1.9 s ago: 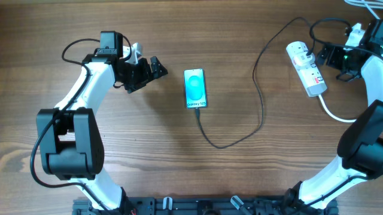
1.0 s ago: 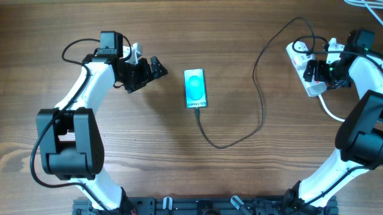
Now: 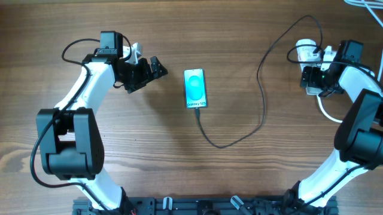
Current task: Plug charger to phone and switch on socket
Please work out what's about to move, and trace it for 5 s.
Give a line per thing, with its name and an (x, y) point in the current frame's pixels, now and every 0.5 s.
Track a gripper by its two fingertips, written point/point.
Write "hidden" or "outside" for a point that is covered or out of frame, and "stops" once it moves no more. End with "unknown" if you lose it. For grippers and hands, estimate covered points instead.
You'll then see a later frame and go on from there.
robot's left gripper: (146, 83)/(167, 73) (146, 83)/(167, 73) (146, 83)/(167, 73) (146, 83)/(167, 73) (146, 83)/(167, 73) (141, 68)/(163, 59) (139, 64)/(162, 56) (133, 64)/(157, 55) (128, 66)/(153, 59) (138, 93)/(162, 88) (140, 103)/(163, 99)
robot's right gripper: (302, 80)/(328, 85) (308, 73)/(336, 78) stops

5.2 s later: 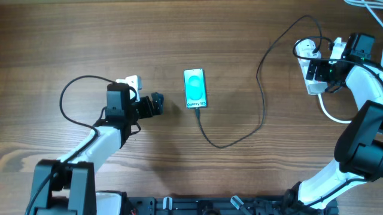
robot's left gripper: (139, 101)/(162, 98) (134, 100)/(159, 103) (135, 111)/(159, 115) (131, 122)/(156, 126) (123, 114)/(151, 120) (116, 112)/(146, 117) stops

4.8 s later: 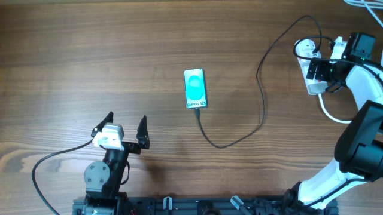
robot's right gripper: (310, 70)/(338, 75) (310, 70)/(338, 75) (296, 61)/(325, 63) (265, 46)/(297, 40) (276, 36)/(312, 29) (275, 42)/(310, 35) (269, 75)/(302, 69) (271, 74)/(304, 67) (256, 83)/(286, 75) (252, 107)/(280, 98) (253, 120)/(281, 111)

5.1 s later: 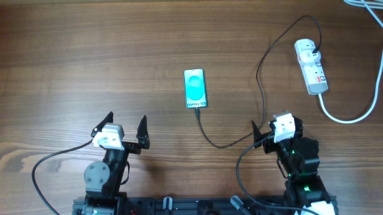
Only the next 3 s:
robot's right gripper: (253, 122)/(282, 112) (267, 114)/(301, 106) stops

